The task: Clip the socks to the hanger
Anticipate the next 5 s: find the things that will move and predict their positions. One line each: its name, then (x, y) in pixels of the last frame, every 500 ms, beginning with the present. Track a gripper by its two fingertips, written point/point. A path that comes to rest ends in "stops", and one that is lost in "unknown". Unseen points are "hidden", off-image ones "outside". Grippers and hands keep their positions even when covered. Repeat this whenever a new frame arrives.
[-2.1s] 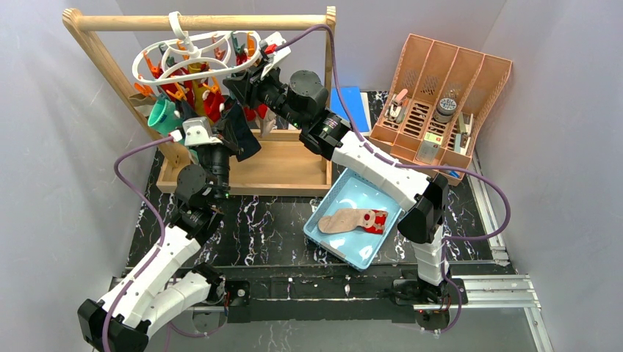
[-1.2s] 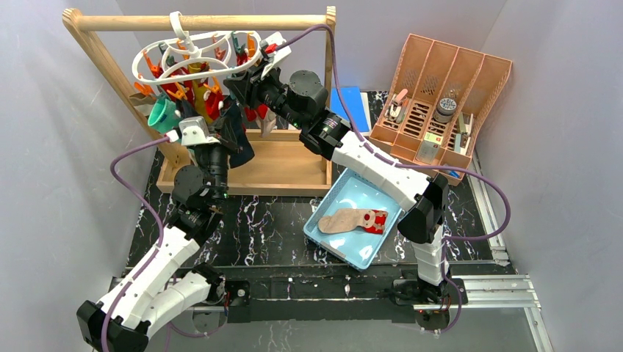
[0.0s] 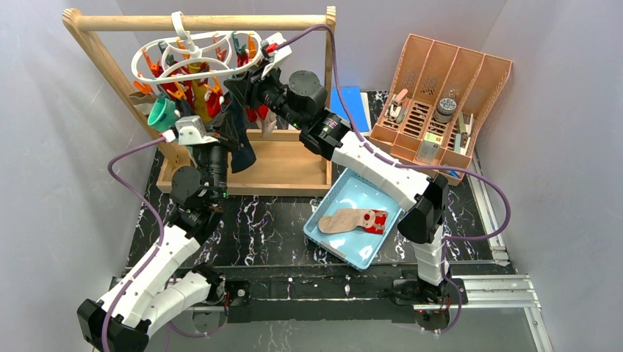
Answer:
dark navy sock: (237, 136) (234, 138) (236, 136) (238, 125) (240, 119) (236, 123) (230, 128) (223, 129) (214, 131) (205, 132) (202, 130)
robot's left gripper: (226, 108)/(228, 108) (225, 107)/(228, 106) (225, 108)/(228, 107) (202, 117)/(237, 115) (163, 169)/(201, 164) (193, 185)/(223, 175) (202, 161)/(226, 145) (156, 136)/(184, 116) (149, 140)/(180, 120) (193, 147)/(217, 131) (233, 116)/(249, 94)
robot's right gripper: (226, 80)/(233, 76) (226, 81)/(232, 78) (222, 86)/(235, 79) (221, 98)/(245, 81) (255, 115)/(277, 94) (257, 103)/(277, 92) (260, 64)/(277, 67) (257, 53)/(267, 60) (244, 57)/(252, 64) (269, 105)/(284, 108) (285, 111)/(300, 112)

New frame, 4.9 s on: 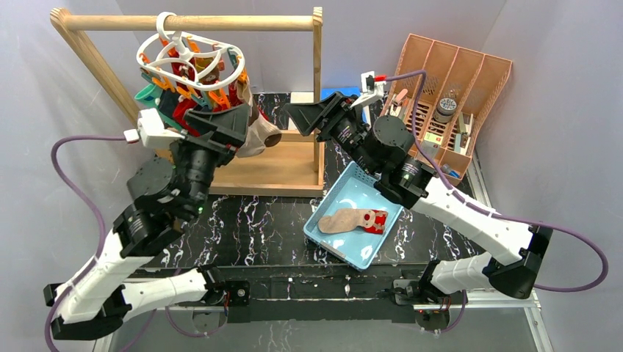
dark navy sock: (202, 130) hidden (201, 128) (183, 121) (185, 121) (193, 121) (206, 122) (222, 122) (226, 118) stops
robot's left gripper: (229, 124)/(245, 103) (245, 93)/(268, 71) (262, 166)/(299, 169) (235, 149)/(254, 133) (229, 125)/(229, 99) (206, 99)/(198, 79) (212, 90)/(210, 79) (191, 93)/(191, 91) (146, 131)/(148, 108) (141, 160)/(146, 141) (140, 162)/(148, 142)
robot's right gripper: (286, 105)/(301, 106) (290, 116)/(306, 116) (331, 134)/(360, 127) (337, 144)/(367, 134) (322, 135)/(348, 124) (303, 137)/(326, 126) (289, 135)/(310, 123) (278, 127)/(299, 116) (248, 84)/(265, 91) (237, 66)/(250, 76) (231, 62)/(234, 65)

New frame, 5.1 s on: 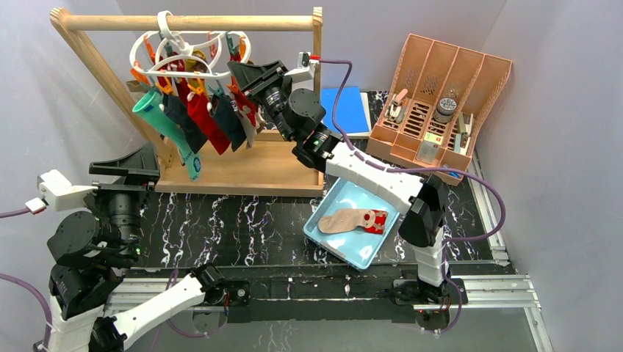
dark navy sock: (229, 123) (204, 123) (180, 123) (168, 121) hidden (209, 129) hidden hidden hidden hidden hidden
robot's left gripper: (140, 162)/(148, 142) (140, 161)/(150, 141) (128, 163)/(139, 141) (126, 162)/(139, 138) (205, 120)/(220, 96) (205, 105)/(219, 81) (197, 86)/(213, 59) (203, 95)/(205, 76) (182, 95)/(183, 84) (165, 101)/(167, 89) (147, 108)/(150, 94)
robot's right gripper: (231, 63)/(234, 65) (212, 83)/(216, 85) (186, 100)/(193, 104) (169, 153)/(188, 151) (242, 145)/(260, 136) (259, 144)/(278, 134) (260, 143)/(280, 133) (271, 140)/(291, 130) (242, 117)/(265, 114) (227, 70)/(240, 79) (209, 81)/(214, 86)

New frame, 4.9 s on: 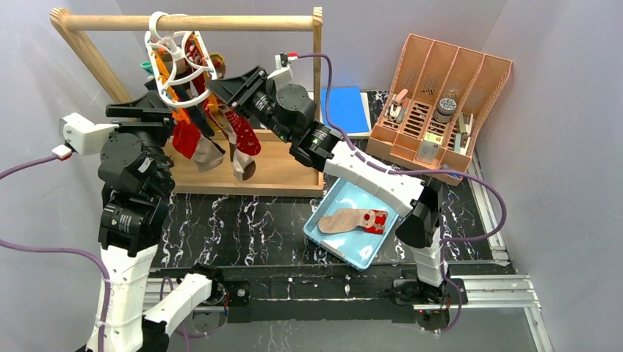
white oval clip hanger: (181, 64) (179, 66) (175, 66) (173, 66) (172, 66) (173, 66) (174, 65) (173, 65) (171, 66) (168, 65) (166, 64)
robot's left gripper: (143, 112)/(148, 92) (141, 119)/(148, 97) (161, 114)/(168, 93) (158, 103)/(162, 88) (145, 105)/(151, 90) (137, 104)/(142, 91) (136, 113)/(142, 100) (126, 117)/(132, 105) (126, 117)/(132, 106) (122, 127)/(135, 101) (133, 129)/(146, 100)
robot's right gripper: (207, 83)/(210, 86) (186, 99)/(189, 101) (178, 107)/(181, 110) (201, 122)/(213, 130) (219, 57)/(226, 70) (216, 41)/(220, 55) (214, 55)/(219, 70) (207, 55)/(211, 69) (203, 62)/(204, 70) (187, 76)/(188, 80) (199, 117)/(209, 127)

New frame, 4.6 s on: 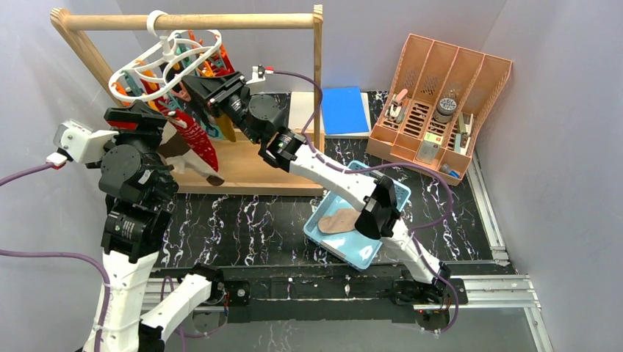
white oval clip hanger: (165, 64) (167, 64) (167, 64) (167, 63) (168, 62) (174, 58) (174, 56) (184, 55) (206, 56) (225, 59) (219, 60)
robot's left gripper: (122, 127)/(135, 101) (134, 127)/(146, 98) (162, 104)/(168, 79) (170, 96)/(176, 72) (148, 97)/(150, 74) (154, 91)/(151, 68) (153, 66)/(151, 62) (166, 64)/(164, 60) (190, 63)/(188, 59) (208, 85)/(202, 69) (197, 135)/(194, 109)
robot's right gripper: (185, 78)/(186, 82) (203, 117)/(213, 126) (272, 132)/(281, 133) (308, 134)/(319, 132) (313, 137)/(327, 133) (322, 141)/(337, 136) (326, 142)/(342, 136) (326, 142)/(341, 137) (323, 144)/(339, 138) (336, 168)/(358, 163) (354, 209)/(377, 212)

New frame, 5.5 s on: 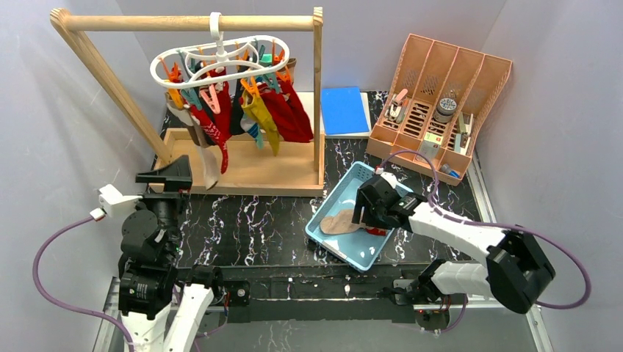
beige sock with red cuff: (353, 223) (350, 218) (343, 180) (318, 194) (298, 199) (287, 195) (279, 197) (271, 201) (259, 200) (249, 198) (249, 201)
robot's left gripper: (177, 180)/(183, 155) (178, 203)/(193, 178) (213, 184)/(231, 173) (258, 173)/(260, 178) (267, 176)/(269, 177) (270, 182)/(273, 179) (272, 174)/(272, 174) (260, 182)/(261, 184) (253, 187)/(254, 189) stops
robot's right gripper: (354, 219)/(374, 223) (363, 216)/(363, 216) (360, 179)/(360, 179) (338, 183)/(338, 183) (304, 194)/(304, 194) (294, 186)/(294, 186) (287, 189)/(287, 189) (287, 210)/(294, 180) (292, 156)/(301, 159) (257, 171)/(266, 176) (254, 175)/(255, 176)

